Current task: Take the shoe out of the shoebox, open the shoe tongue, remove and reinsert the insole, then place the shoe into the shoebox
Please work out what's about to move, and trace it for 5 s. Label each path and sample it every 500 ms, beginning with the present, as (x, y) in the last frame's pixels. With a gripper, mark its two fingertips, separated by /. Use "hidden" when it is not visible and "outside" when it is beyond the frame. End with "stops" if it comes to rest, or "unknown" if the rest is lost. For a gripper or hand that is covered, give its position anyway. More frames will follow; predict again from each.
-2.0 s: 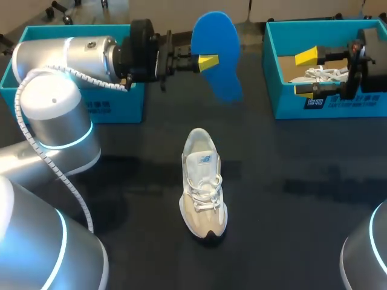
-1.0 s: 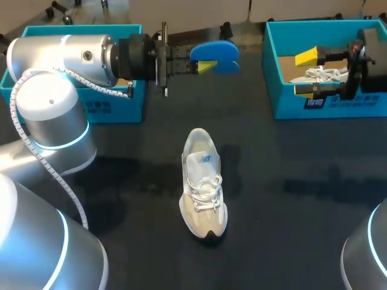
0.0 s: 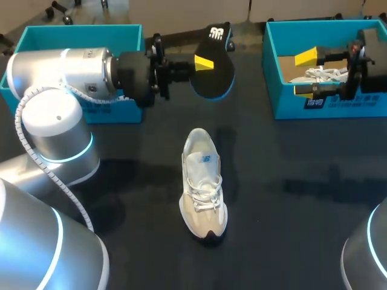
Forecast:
black and blue insole: (213, 62) (216, 62) (230, 65) (244, 63) (255, 59) (258, 58) (258, 58) (257, 52) (255, 45) (254, 37) (245, 30)
robot's left gripper: (213, 67)/(213, 69) (215, 69)/(215, 70) (230, 71)/(230, 73) (246, 69)/(246, 71) (257, 62)/(257, 64) (259, 62)/(259, 64) (258, 62)/(258, 63) (248, 47)/(248, 67) (219, 45)/(219, 75) (192, 51)/(189, 85) (175, 60)/(168, 97)
robot's right gripper: (295, 64)/(294, 90) (287, 64)/(288, 90) (268, 60)/(270, 87) (260, 60)/(262, 85) (257, 67)/(258, 80) (257, 69)/(258, 80) (258, 75)/(258, 76) (259, 75)/(260, 76) (260, 68)/(260, 69) (254, 57)/(255, 58) (243, 47)/(244, 47)

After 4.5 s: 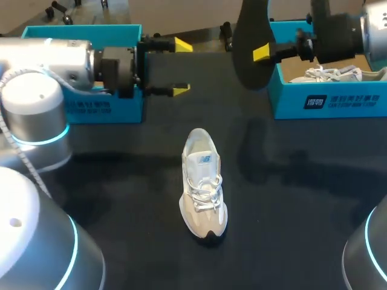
black and blue insole: (254, 37) (245, 30) (236, 23) (234, 21) (234, 21) (227, 25) (222, 36) (220, 49) (214, 63) (206, 77) (199, 89)
robot's left gripper: (192, 51)/(189, 85) (175, 60)/(168, 97) (169, 77)/(161, 112) (169, 83)/(161, 118) (169, 83)/(161, 118) (168, 100)/(160, 133) (169, 115)/(162, 144) (166, 127)/(160, 154) (162, 134)/(157, 158) (157, 141)/(153, 161) (160, 146)/(155, 166)
robot's right gripper: (254, 57)/(255, 58) (243, 47)/(244, 47) (236, 42)/(236, 42) (235, 43)/(236, 43) (235, 43)/(236, 43) (231, 51)/(232, 51) (227, 66)/(227, 65) (223, 81)/(223, 80) (215, 96)/(215, 96) (205, 106)/(205, 106) (197, 120)/(198, 120)

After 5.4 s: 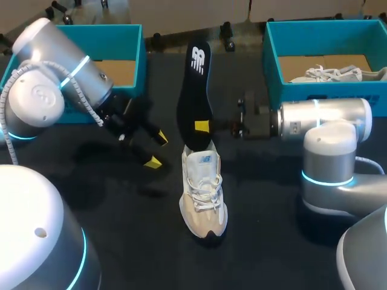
black and blue insole: (195, 97) (195, 98) (195, 104) (195, 109) (195, 112) (196, 119) (196, 125) (200, 126) stops
robot's left gripper: (164, 145)/(159, 165) (166, 145)/(161, 165) (166, 145)/(161, 165) (166, 141)/(163, 162) (172, 142)/(169, 163) stops
robot's right gripper: (195, 126)/(196, 126) (196, 128)/(196, 127) (196, 133)/(196, 132) (195, 136)/(196, 136) (195, 139)/(196, 139) (195, 146)/(195, 146) (197, 153)/(197, 152) (197, 154)/(198, 154) (198, 154)/(199, 151) (197, 152)/(199, 148) (199, 152)/(199, 152)

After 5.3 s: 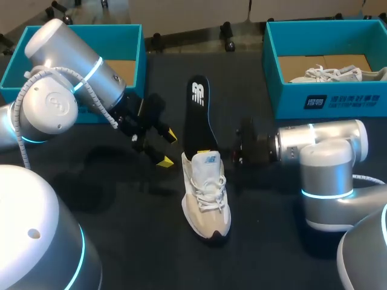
black and blue insole: (200, 129) (202, 130) (204, 132) (204, 131) (204, 131) (202, 130) (199, 129) (198, 128) (197, 133) (198, 136) (199, 137)
robot's right gripper: (198, 156)/(198, 156) (198, 160)/(199, 159) (197, 159)/(200, 154) (197, 157)/(200, 152) (197, 155)/(200, 149) (195, 153)/(199, 147) (194, 148)/(198, 141) (195, 142)/(197, 139) (195, 148)/(196, 148) (195, 156)/(196, 156) (195, 153)/(198, 148)

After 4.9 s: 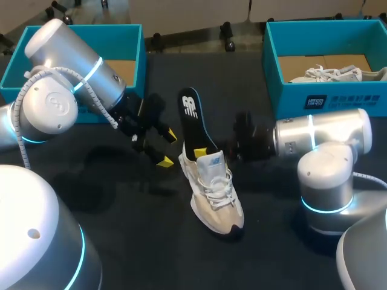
black and blue insole: (199, 137) (199, 138) (200, 145) (201, 147) (201, 151) (202, 155) (203, 158) (203, 160) (204, 163) stops
robot's right gripper: (195, 154)/(198, 150) (194, 148)/(197, 144) (197, 153)/(198, 152) (197, 154)/(198, 152) (197, 147)/(198, 143) (196, 156)/(196, 156) (198, 156)/(199, 153) (199, 147)/(199, 147) (199, 153)/(199, 152) (199, 153)/(200, 150) (197, 145)/(197, 143)

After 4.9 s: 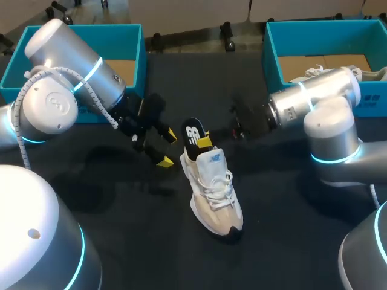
black and blue insole: (204, 164) (204, 170) (206, 172) (207, 174) (210, 180) (212, 185) stops
robot's right gripper: (198, 145)/(198, 142) (196, 151)/(196, 151) (199, 158)/(200, 158) (199, 148)/(200, 146) (199, 154)/(199, 154) (202, 163)/(202, 163) (200, 154)/(202, 151) (200, 145)/(202, 141) (201, 136)/(205, 132) (208, 132)/(208, 132) (214, 134)/(214, 134)

